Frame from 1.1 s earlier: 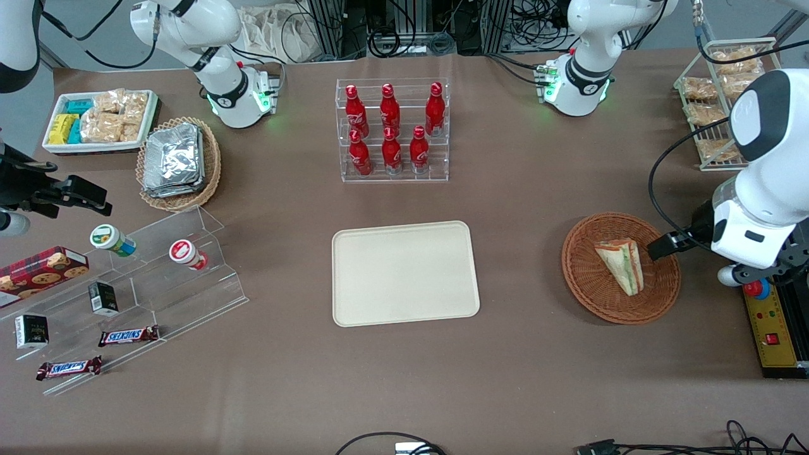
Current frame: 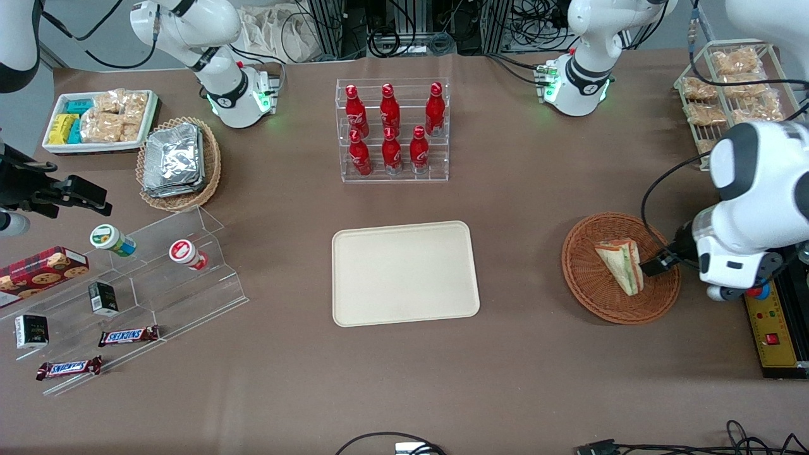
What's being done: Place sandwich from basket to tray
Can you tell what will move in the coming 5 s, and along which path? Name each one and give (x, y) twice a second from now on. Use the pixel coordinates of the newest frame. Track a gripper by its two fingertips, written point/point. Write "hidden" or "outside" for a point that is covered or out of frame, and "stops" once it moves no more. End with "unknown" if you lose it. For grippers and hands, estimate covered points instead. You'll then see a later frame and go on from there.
wrapped triangular sandwich: (622, 264) (622, 264) (622, 264) (622, 264) (622, 264) (622, 264) (624, 266) (631, 267) (642, 270) (597, 274) hidden
gripper: (644, 267)/(676, 244) (619, 272)/(644, 248) (620, 266)/(644, 245) (628, 261)/(655, 243) (627, 262)/(654, 245) (616, 268)/(642, 250) (612, 266)/(635, 250) (625, 267)/(634, 260) (648, 264)/(656, 260) (565, 270)/(574, 268) (467, 272)/(475, 272)

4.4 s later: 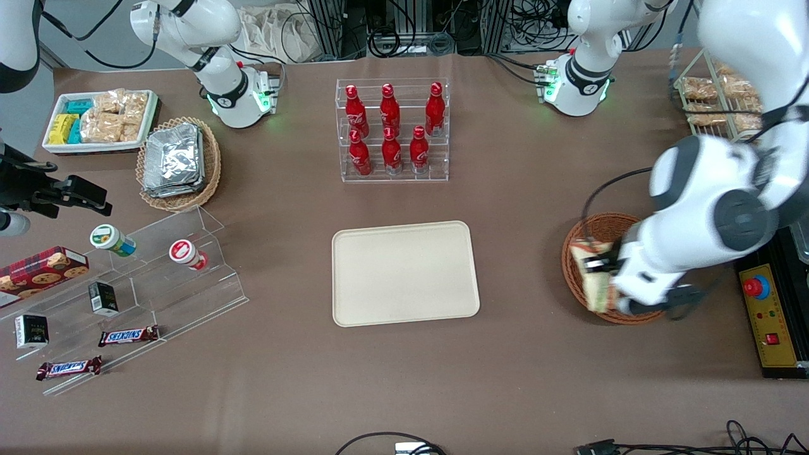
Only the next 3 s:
wrapped triangular sandwich: (597, 274) hidden hidden hidden (453, 282) stops
gripper: (594, 268)/(603, 266) (480, 272)/(488, 271) (454, 272)/(461, 271) (445, 277)/(462, 275) (466, 270)/(503, 264) (496, 228)/(535, 223) (557, 212)/(600, 207)

